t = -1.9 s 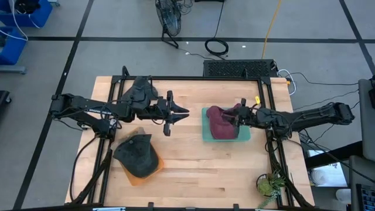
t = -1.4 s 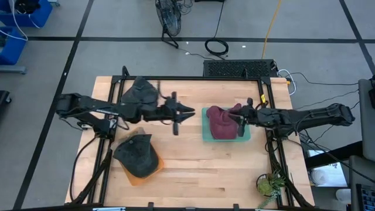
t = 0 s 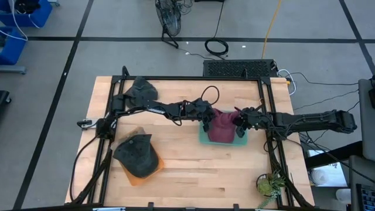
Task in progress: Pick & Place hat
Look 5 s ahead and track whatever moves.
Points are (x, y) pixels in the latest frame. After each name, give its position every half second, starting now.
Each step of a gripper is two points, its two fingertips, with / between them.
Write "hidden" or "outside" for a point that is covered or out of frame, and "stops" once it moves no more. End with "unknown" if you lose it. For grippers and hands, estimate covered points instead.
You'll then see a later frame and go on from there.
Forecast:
robot's left gripper: (214, 113)/(215, 116) (213, 113)/(214, 116) (212, 113)/(213, 115) (213, 112)/(214, 114) (185, 90)/(186, 93) (150, 80)/(150, 83) (138, 85)/(138, 90) (137, 88)/(135, 94) (136, 93)/(134, 98) (135, 95)/(133, 100) (134, 97)/(133, 97)
robot's right gripper: (232, 121)/(233, 119) (232, 118)/(234, 116) (235, 117)/(236, 116) (234, 113)/(235, 111) (231, 117)/(232, 116) (230, 122)/(231, 120) (230, 124)/(230, 122) stops

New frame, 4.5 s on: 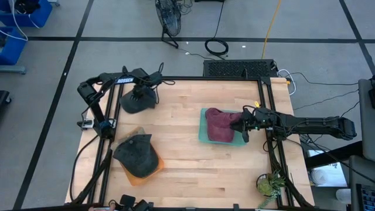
dark gray cap: (138, 98) (143, 96) (149, 94) (154, 95) (149, 112) (144, 138) (142, 160) (138, 159) (136, 153) stops
robot's left gripper: (135, 95)/(133, 100) (134, 97)/(133, 97) (133, 88)/(133, 88) (150, 93)/(150, 93) (148, 107)/(148, 107) (143, 134)/(143, 134) (139, 162)/(139, 162) (137, 157)/(138, 157) (139, 157)/(143, 158) (137, 154)/(143, 156) (133, 156)/(139, 157)
robot's right gripper: (229, 126)/(229, 124) (229, 126)/(229, 124) (229, 126)/(229, 124) (229, 126)/(229, 124) (228, 123)/(228, 121) (228, 122)/(228, 120) (228, 127)/(228, 124) (231, 137)/(231, 134) (233, 144)/(232, 141) stops

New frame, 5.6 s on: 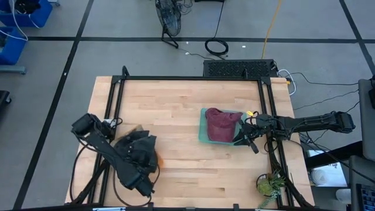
robot's left gripper: (135, 154)/(141, 155) (150, 145)/(156, 148) (177, 132)/(182, 137) (189, 110)/(193, 116) (181, 109)/(182, 115) (174, 111)/(175, 117) (164, 107)/(165, 111) (159, 110)/(159, 110) (155, 108)/(155, 108) (155, 114)/(155, 114) (151, 115)/(151, 115)
robot's right gripper: (233, 144)/(232, 142) (232, 144)/(231, 141) (230, 138)/(229, 136) (229, 129)/(229, 126) (228, 121)/(228, 121) (228, 121)/(228, 121) (230, 121)/(230, 121) (233, 119)/(233, 119) (235, 119)/(235, 119) stops

